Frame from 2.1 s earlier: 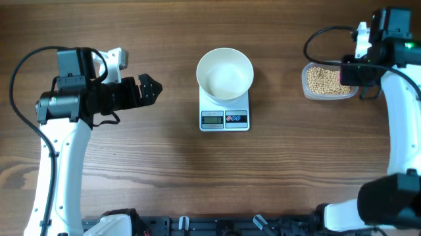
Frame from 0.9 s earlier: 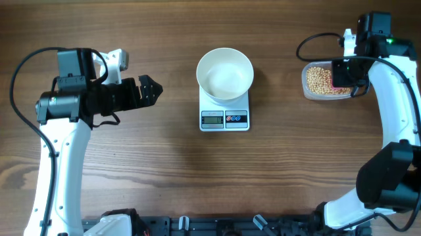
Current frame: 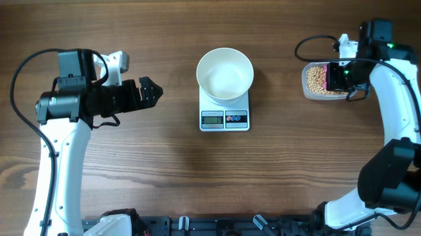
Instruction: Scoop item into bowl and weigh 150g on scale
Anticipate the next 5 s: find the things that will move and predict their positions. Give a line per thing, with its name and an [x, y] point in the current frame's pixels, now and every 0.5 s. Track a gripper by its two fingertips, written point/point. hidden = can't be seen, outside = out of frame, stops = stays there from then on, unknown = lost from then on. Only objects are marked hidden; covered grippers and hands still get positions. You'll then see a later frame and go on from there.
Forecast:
pink measuring scoop: [332, 77] [332, 79] [331, 80] [330, 80] [330, 81] [327, 81] [327, 81] [329, 82] [332, 81] [341, 80] [346, 75]
robot's right gripper: [330, 84]/[331, 84] [334, 88]/[334, 88] [340, 89]/[340, 89] [335, 90]/[335, 90] [337, 92]/[337, 92] [332, 91]/[332, 91] [334, 93]/[334, 93] [338, 95]/[338, 95] [340, 94]/[340, 94] [353, 96]/[353, 96] [362, 93]/[362, 94]

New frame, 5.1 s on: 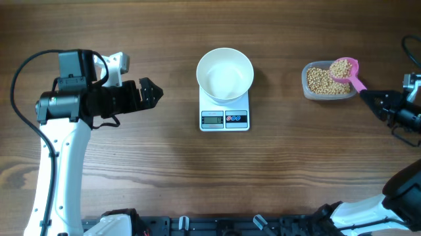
pink measuring scoop: [347, 73] [326, 57] [275, 59] [243, 62] [238, 63] [239, 62] [237, 62] [231, 54] [233, 50] [347, 54] [349, 75]
robot's right gripper: [362, 93]/[362, 93] [344, 78]/[344, 78] [293, 76]/[293, 76] [260, 72]/[260, 72] [248, 77]/[249, 77] [248, 78]/[248, 78] [251, 77]/[251, 77] [244, 73]/[244, 73] [239, 77]/[239, 76] [352, 72]/[353, 72] [353, 88]/[353, 88]

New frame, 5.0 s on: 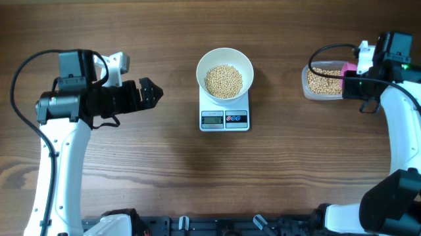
pink measuring scoop: [349, 75] [350, 75] [343, 77] [334, 78] [326, 78] [325, 81] [325, 82] [324, 83] [325, 83] [333, 84] [338, 83]
robot's right gripper: [353, 88]/[353, 88] [352, 89]/[352, 89] [350, 89]/[350, 90] [331, 91]/[332, 91] [325, 94]/[325, 94] [325, 93]/[326, 93] [328, 98]/[328, 98] [332, 97]/[332, 97] [333, 96]/[333, 96] [343, 98]/[343, 98] [353, 103]/[353, 103]

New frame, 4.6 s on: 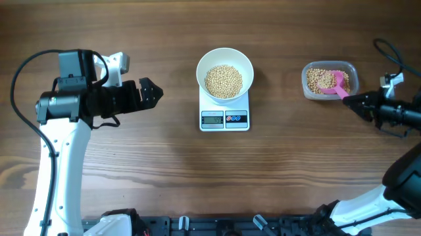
pink measuring scoop: [334, 84] [339, 83] [328, 77] [279, 71] [246, 60] [238, 54] [244, 54] [239, 57] [232, 58] [225, 58] [251, 48]
robot's right gripper: [345, 100]/[345, 101] [352, 102]/[352, 102] [341, 98]/[341, 98] [294, 86]/[294, 86] [266, 77]/[266, 77] [254, 73]/[254, 73] [258, 71]/[258, 71] [249, 77]/[249, 77] [247, 76]/[247, 76] [241, 79]/[241, 79] [261, 77]/[261, 77]

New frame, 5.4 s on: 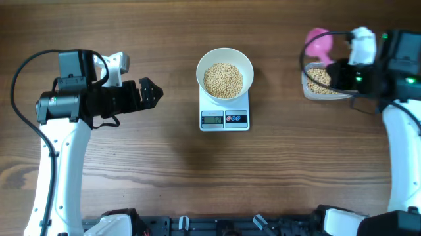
pink measuring scoop: [320, 47] [347, 69] [343, 76] [331, 79] [324, 82] [324, 85] [335, 80] [342, 75] [332, 65] [288, 63] [241, 70]
robot's right gripper: [328, 69]/[329, 69] [357, 88]/[357, 88] [339, 96]/[339, 96] [323, 98]/[323, 98] [326, 98]/[326, 98] [326, 101]/[327, 101] [338, 99]/[338, 99] [351, 95]/[351, 95] [349, 87]/[349, 87] [298, 83]/[298, 83] [258, 87]/[258, 87]

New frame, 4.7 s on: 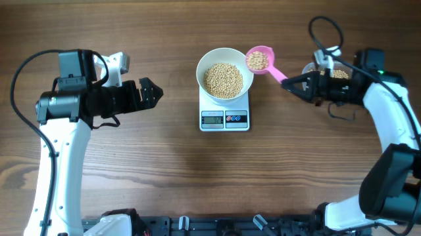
pink measuring scoop: [264, 64] [238, 64] [233, 58] [231, 65] [232, 62] [230, 60] [222, 58] [255, 45] [341, 63] [342, 77] [328, 80]
robot's right gripper: [281, 83]/[281, 83] [250, 86]/[250, 86] [247, 79]/[248, 79] [243, 87]/[243, 87] [247, 85]/[247, 85] [247, 83]/[247, 82] [240, 80]/[241, 80] [269, 69]/[269, 69] [345, 86]/[345, 86] [346, 98]/[347, 98] [325, 99]/[326, 99]

